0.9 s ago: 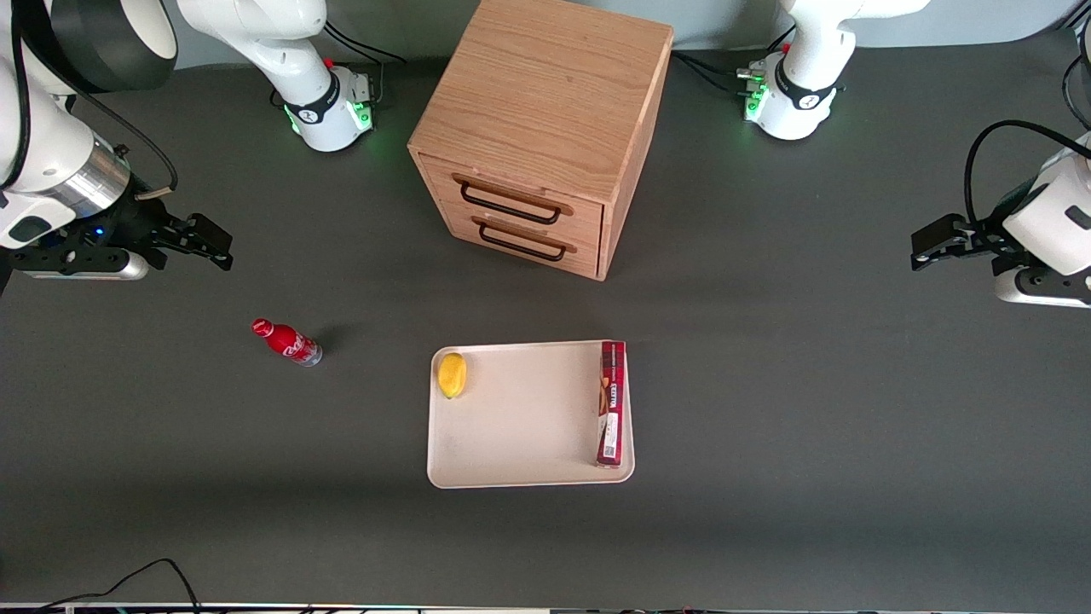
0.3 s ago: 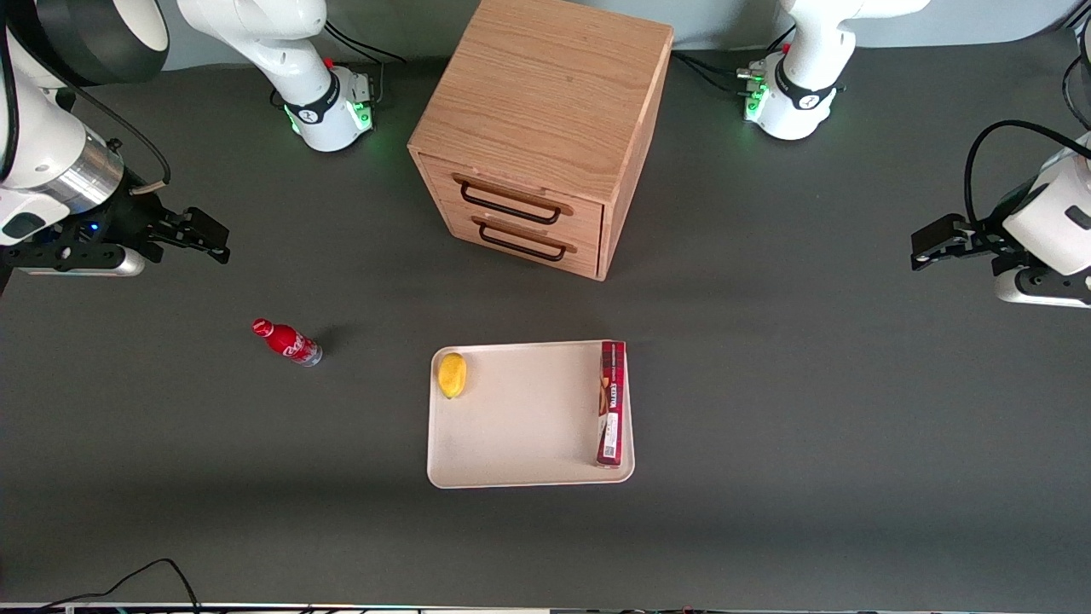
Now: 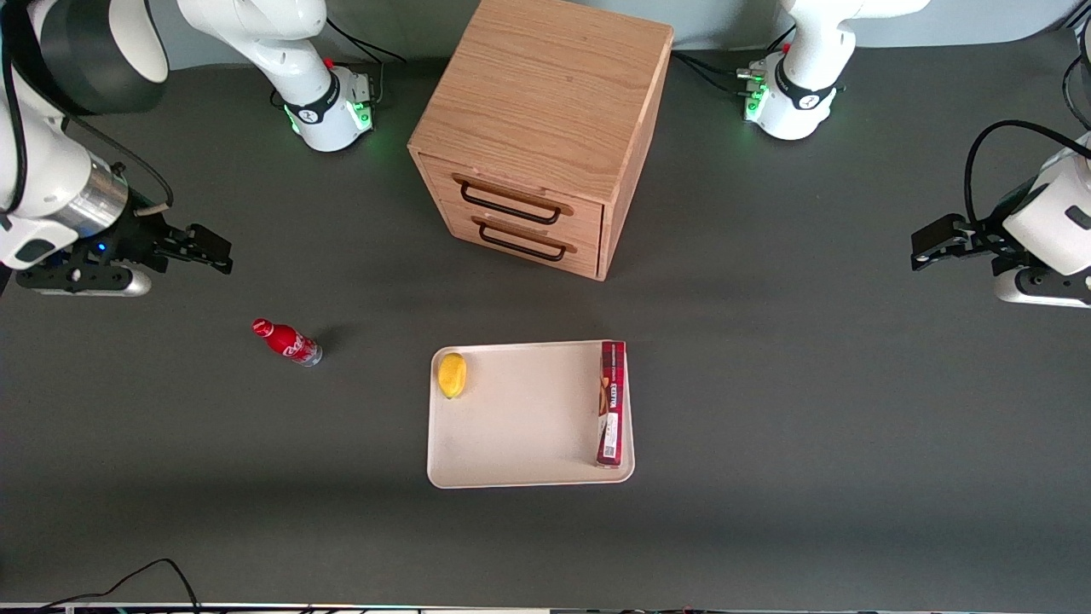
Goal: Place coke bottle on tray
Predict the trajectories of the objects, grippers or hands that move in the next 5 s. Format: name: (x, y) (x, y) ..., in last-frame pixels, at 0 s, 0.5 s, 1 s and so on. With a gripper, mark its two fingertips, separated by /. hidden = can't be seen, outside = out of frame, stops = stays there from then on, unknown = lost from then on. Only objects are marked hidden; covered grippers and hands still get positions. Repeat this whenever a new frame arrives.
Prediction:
red coke bottle: (290, 343) (290, 343) (290, 343) (290, 343) (289, 342) (270, 332) (224, 311) (219, 307) (295, 339) (388, 392) (421, 435)
gripper: (170, 269)/(229, 270) (201, 328)/(255, 327) (235, 349)/(285, 347) (244, 341)/(289, 338) (257, 336)/(275, 335) (256, 334)/(272, 333) (195, 305)/(214, 305) (132, 285)/(154, 285) (233, 330)/(253, 333) (357, 380)/(376, 385) (394, 422)/(411, 428)

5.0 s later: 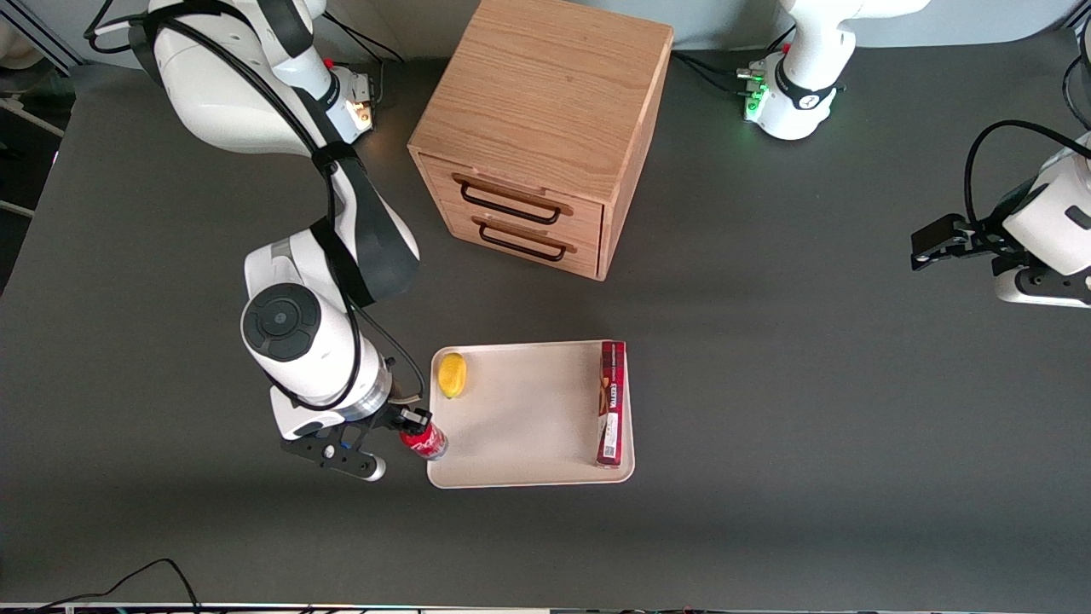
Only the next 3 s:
red coke bottle: (423, 438) (446, 447) (454, 451) stops
gripper: (395, 425)/(413, 430) (425, 436)/(442, 441) (430, 438)/(451, 444) (413, 433)/(462, 449) (376, 394)/(430, 410) (245, 316)/(305, 322) (131, 232)/(194, 235)

